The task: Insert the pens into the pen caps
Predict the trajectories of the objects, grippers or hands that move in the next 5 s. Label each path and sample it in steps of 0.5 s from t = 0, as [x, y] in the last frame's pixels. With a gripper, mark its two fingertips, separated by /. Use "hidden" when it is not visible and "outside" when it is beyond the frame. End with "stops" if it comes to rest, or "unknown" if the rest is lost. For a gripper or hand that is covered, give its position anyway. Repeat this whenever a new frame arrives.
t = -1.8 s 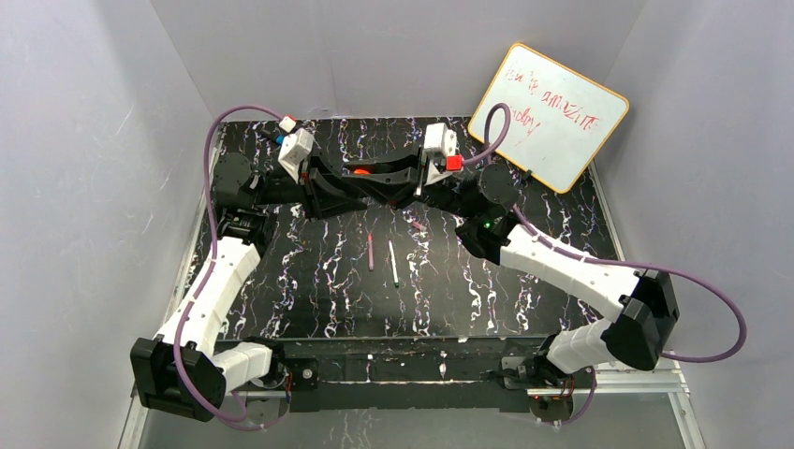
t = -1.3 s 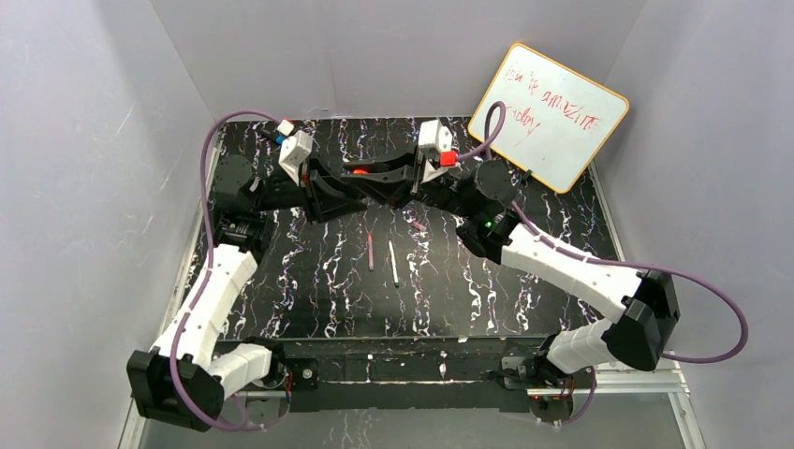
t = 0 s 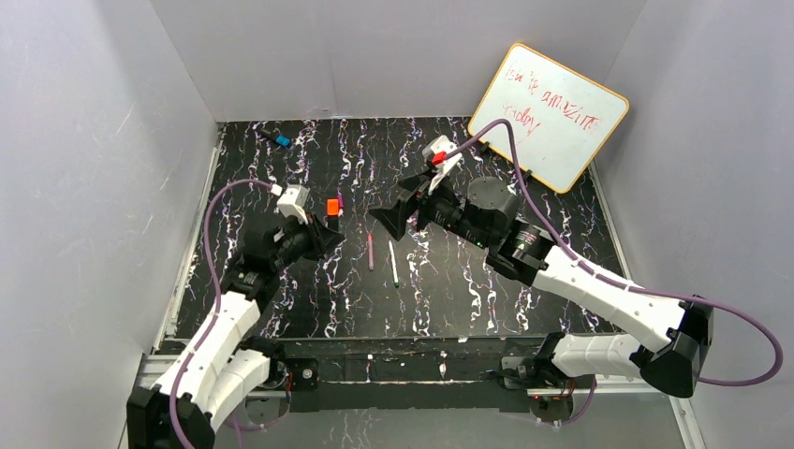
orange highlighter cap: [333, 207] [315, 203] hidden [300, 241] [300, 241] [300, 241] [300, 241] [300, 241] [300, 241] [300, 241] hidden
black highlighter body: [333, 227] [313, 235] [308, 258] stops
magenta pen cap: [340, 200] [340, 200] [340, 200] [340, 200] [340, 200] hidden hidden hidden hidden hidden [463, 265]
robot's left gripper: [343, 235]/[344, 235] [312, 257]/[314, 257] [307, 263]/[317, 262] [307, 235]/[320, 233] [290, 226]/[303, 221] [279, 221]/[292, 215] [281, 221]/[294, 215] [282, 222]/[294, 215] [299, 223]/[310, 218] [352, 244]/[363, 242] [358, 255]/[369, 254]
robot's right gripper: [370, 208]/[398, 182] [382, 209]/[412, 186] [395, 214]/[425, 193] [376, 220]/[407, 208] [343, 209]/[372, 201] [331, 203]/[353, 195] [328, 197]/[344, 191] [336, 201]/[342, 198] [362, 203]/[365, 202] [421, 202]/[426, 200] [437, 225]/[448, 223]

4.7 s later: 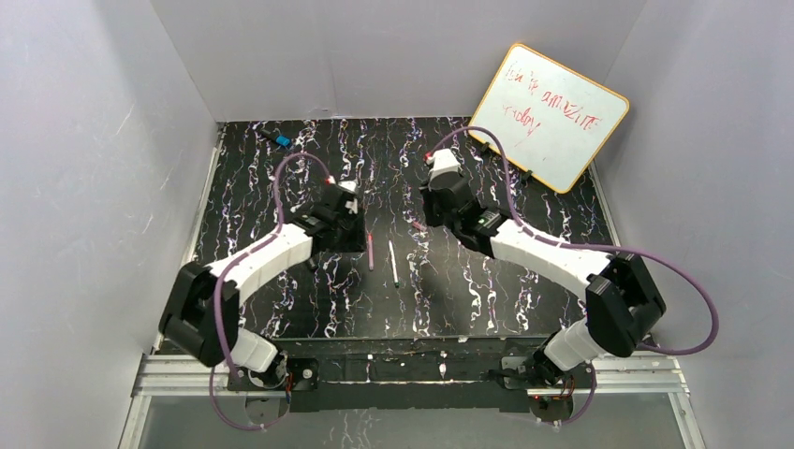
pink pen: [370, 252] [370, 252] [370, 252] [371, 251] [383, 236] [388, 229] [387, 226] [386, 224] stops
magenta pen cap: hidden [463, 265] [471, 276] [475, 282] stops
robot's left gripper: [354, 246]/[365, 244] [358, 254]/[369, 254] [370, 261]/[378, 260] [374, 259]/[374, 259] [382, 243]/[382, 243] [385, 242]/[385, 242] [386, 241]/[386, 241] [388, 237]/[388, 237] [382, 242]/[385, 243] [378, 239]/[383, 239] [387, 245]/[391, 245]
robot's right gripper: [423, 204]/[429, 203] [437, 226]/[448, 223] [441, 230]/[461, 226] [448, 229]/[467, 227] [410, 240]/[426, 239] [390, 233]/[403, 235] [383, 228]/[396, 230] [383, 224]/[389, 226] [379, 223]/[380, 223] stops

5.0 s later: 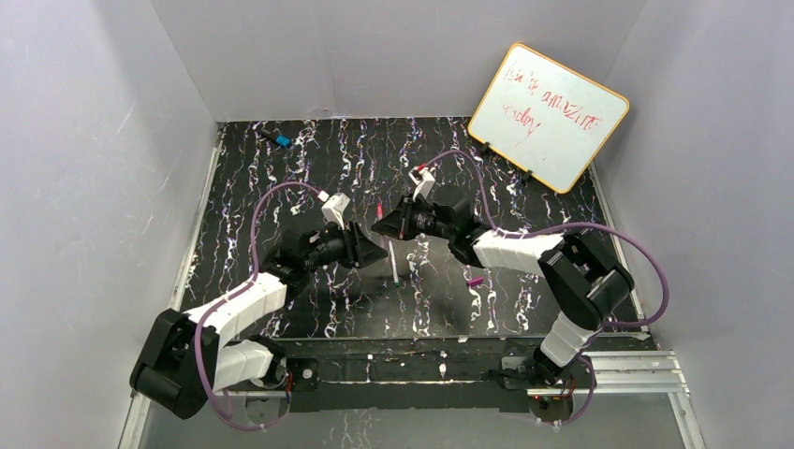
pink pen: [380, 223] [375, 221] [375, 222] [375, 223] [375, 225] [368, 226] [360, 223] [353, 226] stops
robot's left gripper: [381, 252]/[387, 252] [382, 247]/[389, 247] [385, 240]/[389, 240] [386, 244]/[387, 244] [385, 247]/[385, 246] [374, 246]/[375, 246] [365, 242]/[365, 242] [359, 248]/[359, 248] stops
robot's right gripper: [374, 226]/[375, 226] [368, 226]/[369, 226] [368, 226]/[369, 226] [367, 226]/[368, 226] [380, 212]/[397, 210] [415, 189]/[435, 187] [424, 174]/[431, 196] [425, 221]/[426, 237] [423, 225]/[424, 237] [423, 226]/[423, 229] [424, 206]/[424, 206]

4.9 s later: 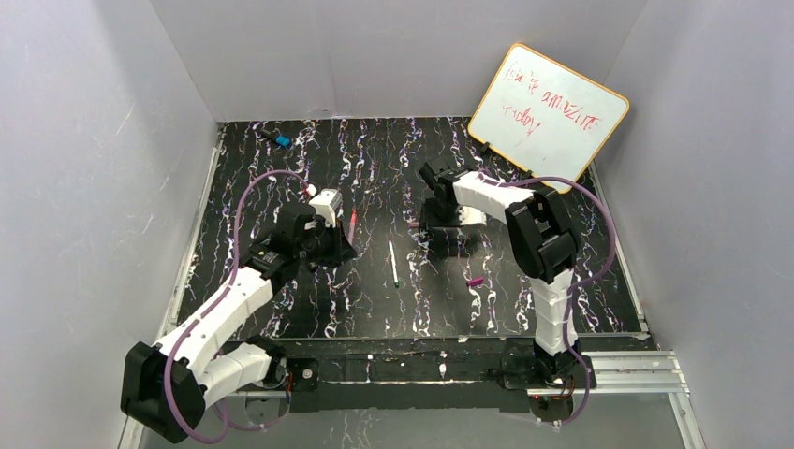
pink pen: [351, 228] [365, 227] [376, 225] [377, 221] [377, 221] [377, 221] [375, 228] stops
translucent pink pen cap: [416, 223] [387, 206] [372, 194] [381, 193] [381, 195] [378, 199] [379, 197] [377, 198] [376, 202] [378, 209] [382, 204]
robot's left gripper: [355, 252]/[356, 252] [368, 258]/[369, 259] [383, 246]/[384, 246] [386, 245]/[386, 245] [386, 246]/[386, 246] [386, 246]/[386, 247] [385, 248]/[386, 248] [380, 252]/[380, 253] stops
robot's right gripper: [423, 225]/[423, 226] [400, 169]/[400, 170] [377, 180]/[377, 180] [384, 185]/[384, 184] [384, 180]/[384, 180] [381, 180]/[382, 180] [377, 195]/[378, 195] [381, 184]/[381, 184] [376, 187]/[377, 186] [378, 196]/[378, 195] [378, 199]/[379, 199]

